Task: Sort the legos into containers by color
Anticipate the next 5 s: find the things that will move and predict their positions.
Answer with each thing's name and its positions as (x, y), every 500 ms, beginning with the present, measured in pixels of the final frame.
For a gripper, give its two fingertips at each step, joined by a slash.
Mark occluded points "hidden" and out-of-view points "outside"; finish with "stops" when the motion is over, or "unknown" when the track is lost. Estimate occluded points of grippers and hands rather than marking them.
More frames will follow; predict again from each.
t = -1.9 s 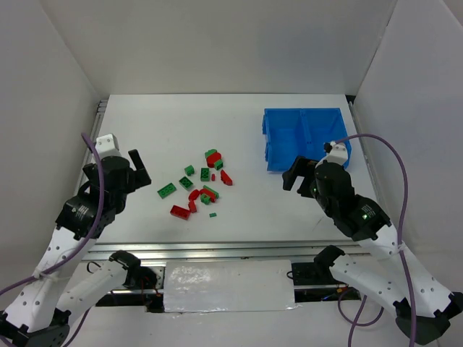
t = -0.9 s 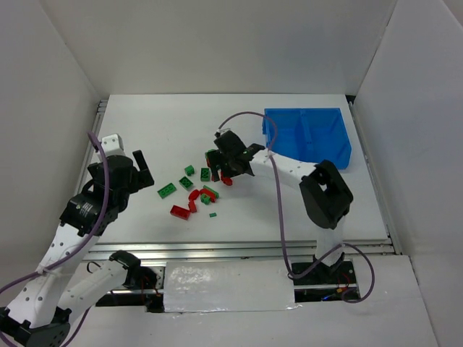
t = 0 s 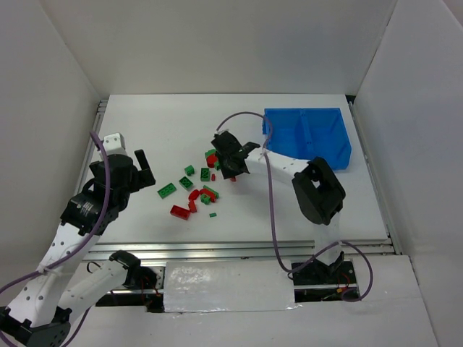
red sloped brick: (230, 174) (288, 117) (282, 136) stops
tiny green plate: (213, 215) (213, 215) (213, 215) (213, 215) (213, 215) hidden hidden hidden hidden hidden (316, 141)
robot's right gripper: (227, 174)/(233, 172) (285, 113)/(291, 115) (274, 118)/(295, 123) (203, 182)/(222, 171) (198, 203)/(216, 195) (209, 215)/(222, 211) (209, 215)/(220, 212) (211, 214)/(217, 212) (234, 173)/(240, 173) (318, 112)/(323, 116) (314, 116)/(334, 127)

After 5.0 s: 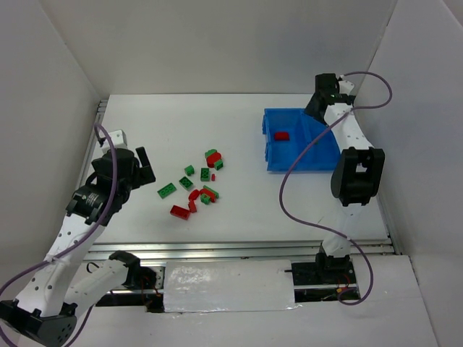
medium green brick: (186, 183) (186, 183) (186, 183) (186, 183) hidden hidden hidden (314, 130) (315, 130) hidden hidden
robot's left gripper: (120, 176)/(148, 168) (116, 180)/(143, 171) (116, 179)/(143, 170) (107, 181)/(134, 170) (107, 181)/(135, 170) (108, 181)/(135, 170) (110, 181)/(137, 170) (113, 180)/(140, 170) (136, 178)/(160, 168) (150, 197)/(170, 186) (155, 196)/(174, 184)
robot's right gripper: (314, 116)/(334, 127) (216, 137)/(240, 133) (201, 169)/(217, 160) (180, 180)/(194, 169) (181, 190)/(192, 180) (182, 188)/(189, 183) (249, 109)/(258, 108) (317, 119)/(332, 126) (308, 124)/(329, 134) (275, 139)/(299, 145) (267, 145)/(289, 149)

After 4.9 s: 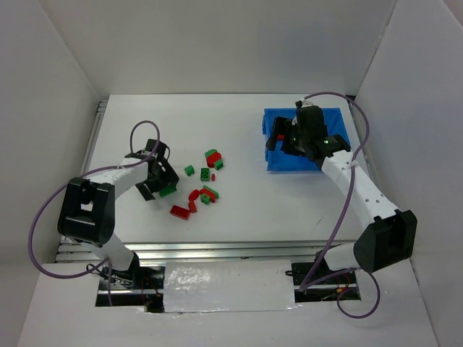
long green brick: (166, 190) (165, 191) (166, 190) (178, 182) (194, 172) (217, 164) (284, 143) (328, 138) (331, 154) hidden hidden
robot's left gripper: (154, 197)/(173, 185) (155, 195)/(174, 184) (156, 194)/(171, 186) (173, 176)/(188, 166) (188, 174)/(203, 162) (182, 173)/(203, 159) (169, 155)/(193, 147) (178, 158)/(202, 153) (176, 168)/(199, 163) (175, 168)/(195, 161) (182, 174)/(193, 169)
robot's right gripper: (267, 145)/(290, 149) (263, 146)/(286, 150) (260, 147)/(282, 151) (203, 188)/(220, 185) (195, 169)/(207, 167) (197, 170)/(199, 169) (307, 132)/(309, 134) (325, 126)/(337, 140) (288, 129)/(305, 139) (272, 150)/(290, 156) (271, 153)/(288, 157)

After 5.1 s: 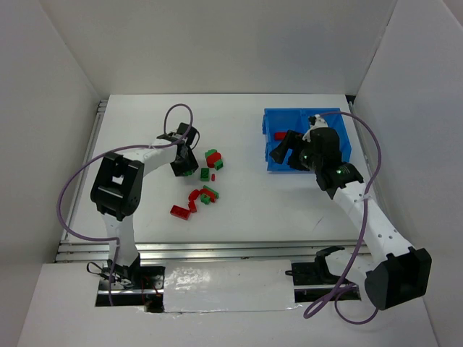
small square green brick: (187, 171) hidden (219, 166) (220, 164) hidden (245, 149) hidden (323, 145) hidden hidden (323, 145)
robot's left gripper: (182, 175)/(192, 170) (187, 170)/(195, 165) (217, 170)/(222, 163) (220, 168)/(225, 160) (218, 164)/(223, 157) (205, 156)/(220, 140) (187, 153)/(210, 146) (185, 159)/(209, 156) (196, 167)/(213, 166) (196, 172)/(208, 171) (193, 172)/(202, 171)
robot's right gripper: (271, 153)/(288, 158) (246, 174)/(261, 175) (224, 169)/(237, 169) (212, 171)/(225, 170) (214, 162)/(218, 162) (235, 154)/(242, 155) (317, 127)/(323, 133) (321, 120)/(337, 134) (283, 135)/(304, 146) (274, 147)/(296, 156) (262, 151)/(282, 157)

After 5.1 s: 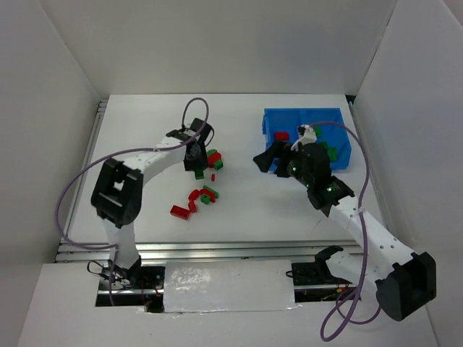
medium green brick: (199, 173) (214, 164) hidden hidden (327, 124) (318, 132) hidden hidden hidden hidden hidden
tiny red brick: (213, 177) (213, 177) (213, 177) (213, 177) (213, 177) (213, 177) (213, 177) (213, 177) (213, 177) (216, 178) (258, 128)
robot's left gripper: (194, 169)/(203, 167) (212, 159)/(219, 154) (214, 162)/(221, 157) (198, 155)/(220, 146) (184, 164)/(208, 159) (191, 165)/(214, 163) (204, 172)/(225, 172) (206, 172)/(222, 171) (207, 177)/(219, 176) (211, 178)/(214, 178) (255, 124)/(258, 123)
robot's right gripper: (254, 158)/(273, 162) (211, 177)/(228, 171) (212, 165)/(216, 165) (258, 146)/(263, 147) (327, 124)/(331, 129) (318, 116)/(335, 131) (279, 142)/(300, 151) (283, 147)/(303, 157) (283, 148)/(303, 157) (284, 148)/(304, 157) (293, 150)/(314, 160)

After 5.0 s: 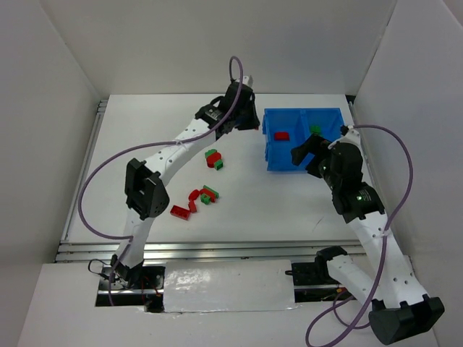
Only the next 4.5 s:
tiny red brick: (257, 128) (279, 130) (294, 143) stops
robot's left gripper: (255, 124)/(258, 123) (275, 121)/(284, 121) (250, 116)/(272, 115) (159, 162)/(185, 156) (116, 191)/(143, 178) (114, 192)/(140, 180) (119, 191)/(146, 181) stops
robot's right gripper: (293, 150)/(314, 160) (293, 150)/(314, 159) (286, 156)/(306, 163) (218, 193)/(237, 183) (188, 180)/(205, 174) (185, 197)/(199, 197) (185, 190)/(199, 192) (186, 192)/(195, 193) (184, 191)/(189, 191) (278, 118)/(282, 120)

